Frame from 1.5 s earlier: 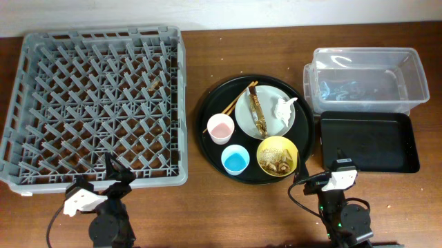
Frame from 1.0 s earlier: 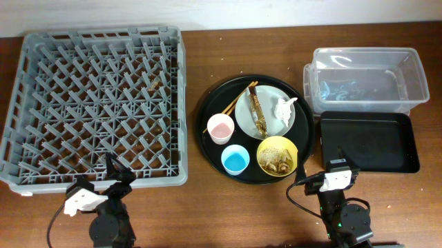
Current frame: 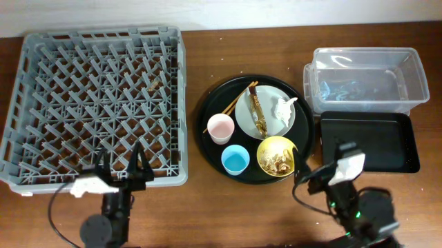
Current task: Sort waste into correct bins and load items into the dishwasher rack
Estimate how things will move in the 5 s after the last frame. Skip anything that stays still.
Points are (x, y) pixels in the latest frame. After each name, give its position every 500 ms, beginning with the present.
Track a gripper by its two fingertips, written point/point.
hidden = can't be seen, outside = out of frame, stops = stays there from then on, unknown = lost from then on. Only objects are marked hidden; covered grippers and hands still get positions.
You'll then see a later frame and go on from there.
gold-brown wrapper: (258, 112) (258, 111) (259, 111) (327, 101) hidden (363, 99) stops
crumpled white napkin: (284, 110) hidden hidden (284, 110) (284, 110) (284, 110) hidden hidden (347, 79) stops
blue cup: (235, 160) (235, 160) (235, 160) (235, 160) (235, 160) (235, 160) (235, 160) (235, 160) (235, 161) (228, 152) (193, 109)
robot's left gripper: (105, 149)/(137, 142) (122, 103)/(154, 90) (131, 107)/(161, 92) (132, 107)/(161, 92) (132, 107)/(161, 92) (132, 107)/(161, 92) (132, 107)/(161, 92) (132, 107)/(161, 92) (132, 110)/(161, 95) (139, 98)/(151, 89) (180, 103)/(177, 103)
robot's right gripper: (294, 147)/(332, 136) (255, 100)/(284, 94) (260, 113)/(260, 113) (351, 69)/(353, 72) (285, 90)/(302, 94) (281, 109)/(281, 109) (335, 56)/(354, 69) (282, 126)/(295, 128) (239, 157)/(249, 154) (247, 150)/(247, 150) (206, 100)/(206, 100)

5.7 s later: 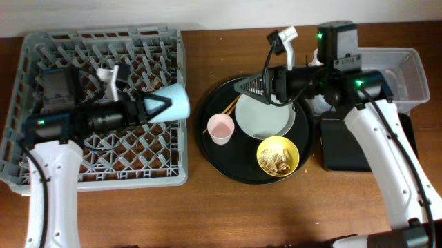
blue cup: (168, 104) (100, 140) (89, 147) stops
pink cup: (220, 129) (220, 129) (220, 129) (219, 126) (215, 113) (207, 105) (212, 93) (177, 96) (103, 122) (113, 140) (117, 142)
robot's left gripper: (159, 109)/(169, 102) (67, 154)/(84, 135) (77, 154)/(99, 127) (84, 115)/(110, 92) (142, 90)/(156, 81) (212, 92)/(213, 96) (213, 90)/(212, 95) (208, 90)/(213, 93) (85, 133)/(108, 118) (106, 149)/(126, 135) (111, 158)/(137, 136)
robot's right gripper: (236, 89)/(247, 85) (236, 119)/(261, 111) (238, 120)/(262, 112) (225, 118)/(236, 115) (243, 98)/(243, 98) (219, 90)/(219, 90) (229, 73)/(229, 73) (231, 77)/(232, 66) (243, 103)/(264, 101) (242, 109)/(265, 105) (243, 111)/(266, 107)

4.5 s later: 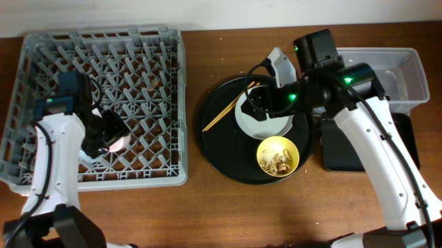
pink cup: (115, 140) (117, 142) (120, 144) stops
yellow bowl: (278, 156) (278, 156) (278, 156) (279, 156) (311, 140) (356, 124) (366, 127) (362, 131) (323, 142) (245, 154) (248, 154)
food scraps: (276, 161) (276, 161) (276, 161) (277, 161) (312, 149) (355, 144) (363, 154) (360, 152) stops
robot's left gripper: (108, 150)/(127, 135) (110, 159)/(136, 137) (98, 92)/(132, 81) stops
robot's right gripper: (242, 109)/(265, 105) (243, 111)/(266, 107) (238, 135)/(256, 131) (255, 164)/(256, 164) (292, 129)/(292, 129) (351, 121)/(351, 121) (363, 118)/(363, 118) (361, 121)/(361, 121) (319, 133)/(319, 133) (229, 165)/(230, 165) (233, 157)/(249, 146)

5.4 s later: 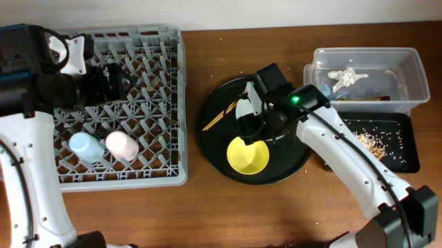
yellow bowl: (248, 154) (248, 154) (248, 154) (248, 154) (248, 154) (248, 154) (248, 154) (234, 138) (217, 118) hidden (73, 86)
robot's left gripper: (100, 92)/(134, 81) (102, 91)/(135, 81) (105, 89)/(137, 79) (105, 89)/(137, 79) (105, 89)/(138, 79) (105, 90)/(138, 79) (110, 88)/(141, 76) (229, 128)/(250, 136) (227, 149)/(227, 149) (80, 81)/(80, 81) (71, 103)/(71, 103)
robot's right gripper: (241, 135)/(261, 129) (246, 131)/(268, 127) (243, 135)/(275, 129) (266, 135)/(301, 123) (319, 156)/(361, 149) (311, 150)/(348, 147) stops

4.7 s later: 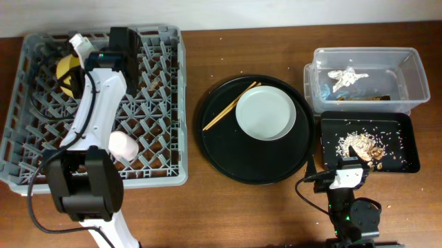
yellow bowl: (70, 76) (75, 94) (103, 110) (103, 111) hidden hidden hidden (103, 111) stops
grey plate: (265, 113) (265, 113) (265, 113) (265, 113) (236, 91) (210, 72) hidden (124, 78) stops
robot's left gripper: (61, 84)/(61, 84) (67, 103)/(67, 103) (99, 115)/(118, 117) (224, 92)/(240, 100) (243, 123)/(243, 123) (106, 73)/(106, 73) (100, 78)/(100, 78) (205, 75)/(224, 83) (238, 107)/(249, 114) (235, 109)/(245, 116) (235, 103)/(245, 110)

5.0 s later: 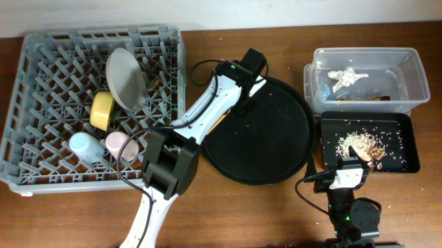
wooden chopstick: (233, 107) (227, 96) (200, 92) (168, 97) (171, 100) (171, 100) (171, 100) (175, 99) stops
wooden chopstick: (227, 109) (227, 109) (227, 109) (227, 109) (227, 109) (227, 109) (223, 97) (191, 101) (172, 112) stops
robot's left gripper: (235, 103)/(245, 110) (240, 115)/(240, 115) (170, 75)/(170, 75) (173, 85)/(188, 85) (224, 107)/(230, 111) (223, 95)/(230, 99) (223, 119)/(223, 119) (172, 85)/(172, 85) (140, 75)/(167, 74) (61, 120)/(120, 117) (53, 131)/(102, 115)

